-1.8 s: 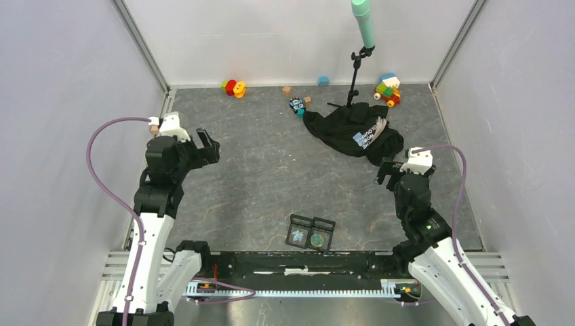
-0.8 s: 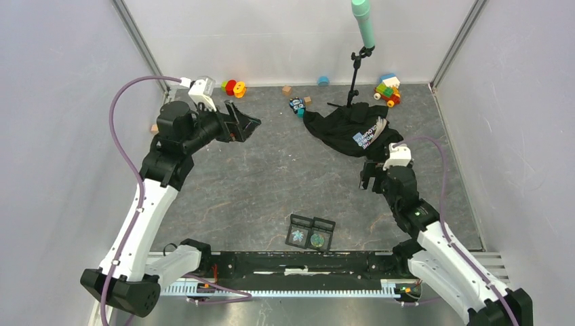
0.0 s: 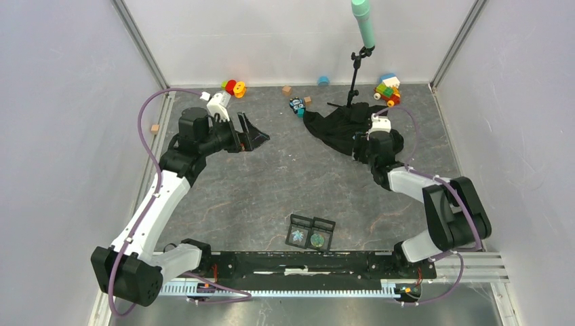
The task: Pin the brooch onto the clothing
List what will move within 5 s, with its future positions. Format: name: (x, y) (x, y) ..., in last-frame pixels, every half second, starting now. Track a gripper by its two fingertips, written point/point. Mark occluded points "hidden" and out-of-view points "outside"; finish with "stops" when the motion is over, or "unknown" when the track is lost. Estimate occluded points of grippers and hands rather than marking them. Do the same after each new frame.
black printed T-shirt: (354, 131) (349, 142) (305, 167) (304, 167) (304, 167) (304, 167) (302, 159) (293, 106) (283, 125) (280, 147) (284, 150)
robot's left gripper: (250, 137)/(268, 136) (251, 138)/(269, 137) (248, 137)/(267, 135) (250, 158)/(269, 156) (248, 208)/(266, 204) (257, 205)/(271, 201) (269, 179)/(269, 179) (166, 80)/(166, 80) (162, 95)/(162, 95) (182, 120)/(197, 106) (196, 158)/(213, 143)
robot's right gripper: (355, 148)/(373, 149) (340, 143)/(340, 143) (297, 136)/(310, 130) (327, 169)/(349, 163) (334, 193)/(353, 188) (334, 196)/(347, 192) (344, 170)/(344, 170) (396, 70)/(396, 70) (415, 80)/(415, 80) (371, 120)/(394, 120) (356, 162)/(379, 161)

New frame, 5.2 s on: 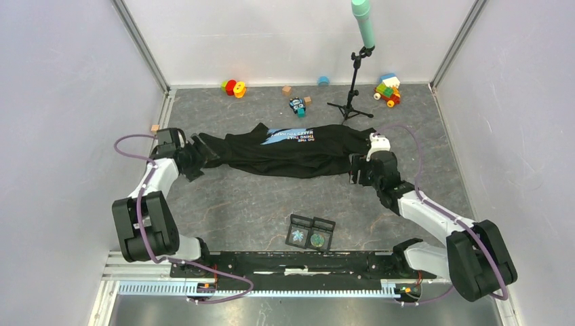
black printed T-shirt: (284, 150) (284, 150) (284, 150) (284, 150) (284, 150) (284, 150) (282, 139) (287, 104) (293, 123) (286, 123) (292, 91)
robot's left gripper: (203, 171)/(217, 156) (207, 171)/(218, 158) (211, 173)/(219, 163) (212, 168)/(219, 158) (215, 163)/(215, 162) (213, 162)/(213, 162) (187, 122)/(187, 122) (146, 52)/(146, 52) (158, 47)/(158, 47) (176, 38)/(176, 38) (183, 63)/(183, 63)
robot's right gripper: (351, 171)/(370, 170) (344, 166)/(363, 166) (342, 156)/(357, 155) (354, 151)/(372, 153) (355, 153)/(373, 155) (359, 147)/(359, 147) (381, 115)/(381, 115) (443, 70)/(443, 70) (449, 69)/(449, 69) (399, 60)/(399, 60) (407, 84)/(407, 84)

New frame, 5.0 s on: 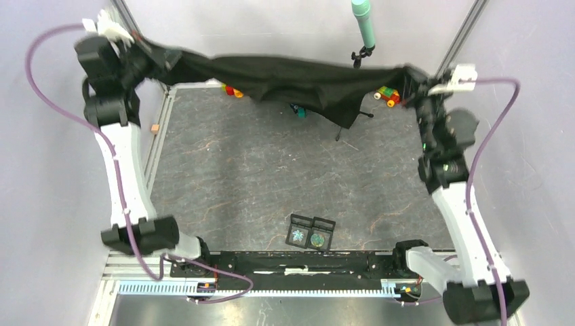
black printed T-shirt: (291, 84) (298, 160) (299, 161) (299, 161) (299, 161) (300, 163) (303, 167) stops
robot's left gripper: (179, 50)/(179, 50) (215, 189)/(228, 173) (214, 175)/(231, 162) (239, 181)/(257, 173) (249, 186)/(266, 177) (248, 195)/(265, 185) (246, 199)/(262, 189) (241, 164)/(260, 160) (237, 160)/(258, 159) (232, 138)/(255, 136) (232, 139)/(255, 137)
robot's right gripper: (410, 70)/(410, 70) (377, 179)/(398, 184) (370, 175)/(394, 177) (365, 179)/(383, 178) (363, 172)/(376, 171) (374, 184)/(375, 184) (378, 193)/(380, 193) (362, 177)/(383, 175) (344, 183)/(362, 176) (299, 200)/(315, 183) (281, 243)/(296, 224)

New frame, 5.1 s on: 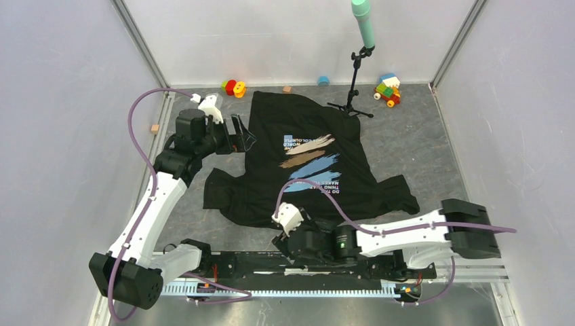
robot's left gripper: (232, 139)/(255, 138) (234, 141)/(256, 139) (235, 142)/(257, 141) (235, 142)/(257, 141) (236, 142)/(258, 141) (236, 143)/(258, 142) (236, 143)/(258, 142) (236, 143)/(258, 142) (237, 143)/(258, 142) (237, 143)/(258, 143) (250, 143)/(267, 146)
robot's right gripper: (281, 244)/(296, 226) (283, 237)/(299, 222) (284, 241)/(300, 227) (287, 241)/(296, 233) (287, 241)/(292, 236) (283, 250)/(296, 236) (288, 247)/(297, 238) (291, 244)/(295, 239) (292, 239)/(293, 238) (296, 232)/(297, 232) (292, 201)/(293, 201)

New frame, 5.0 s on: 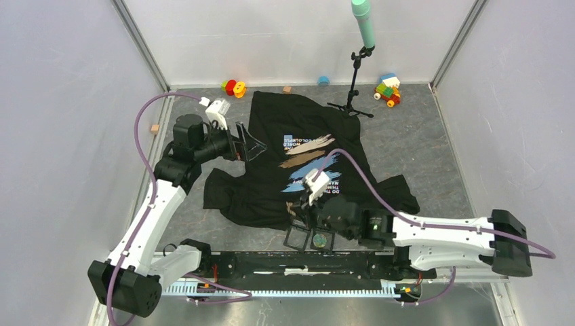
small shiny leaf brooch: (291, 209) (298, 193) (301, 200) (302, 204) (303, 204) (303, 196) (303, 196) (301, 196) (299, 197) (302, 192) (286, 176)
robot's left gripper: (247, 143)/(266, 146) (282, 162)/(291, 175) (297, 190)/(300, 196) (300, 199)/(301, 203) (302, 205)/(302, 205) (300, 195)/(300, 195) (301, 198)/(301, 198) (301, 198)/(301, 198) (299, 199)/(299, 199) (300, 193)/(300, 193) (287, 175)/(287, 175)
robot's right gripper: (292, 205)/(292, 205) (310, 178)/(310, 177) (305, 197)/(305, 196) (304, 200)/(304, 199) (304, 201)/(304, 199) (309, 213)/(309, 194) (308, 201)/(307, 192) (304, 196)/(304, 194) (300, 195)/(300, 195) (309, 197)/(314, 181) (331, 176)/(348, 170)

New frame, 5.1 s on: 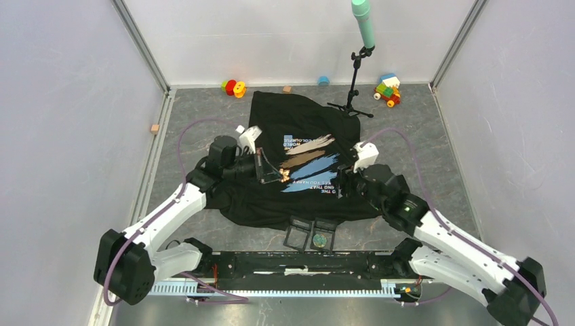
small shiny leaf brooch: (284, 175) (253, 184) (245, 187) (247, 190) (250, 192) (254, 191) (258, 191) (261, 190) stops
robot's left gripper: (283, 176)/(283, 176) (251, 183)/(251, 183) (245, 188)/(245, 188) (247, 189)/(247, 189) (251, 193)/(251, 193) (256, 193)/(256, 193) (261, 192)/(261, 192) stops
robot's right gripper: (332, 178)/(348, 173) (279, 187)/(290, 179) (261, 187)/(269, 180) (264, 187)/(269, 182) (267, 187)/(267, 187) (267, 189)/(267, 189) (266, 188)/(266, 188) (267, 185)/(267, 185) (267, 186)/(267, 186) (265, 188)/(265, 188) (270, 194)/(270, 194)

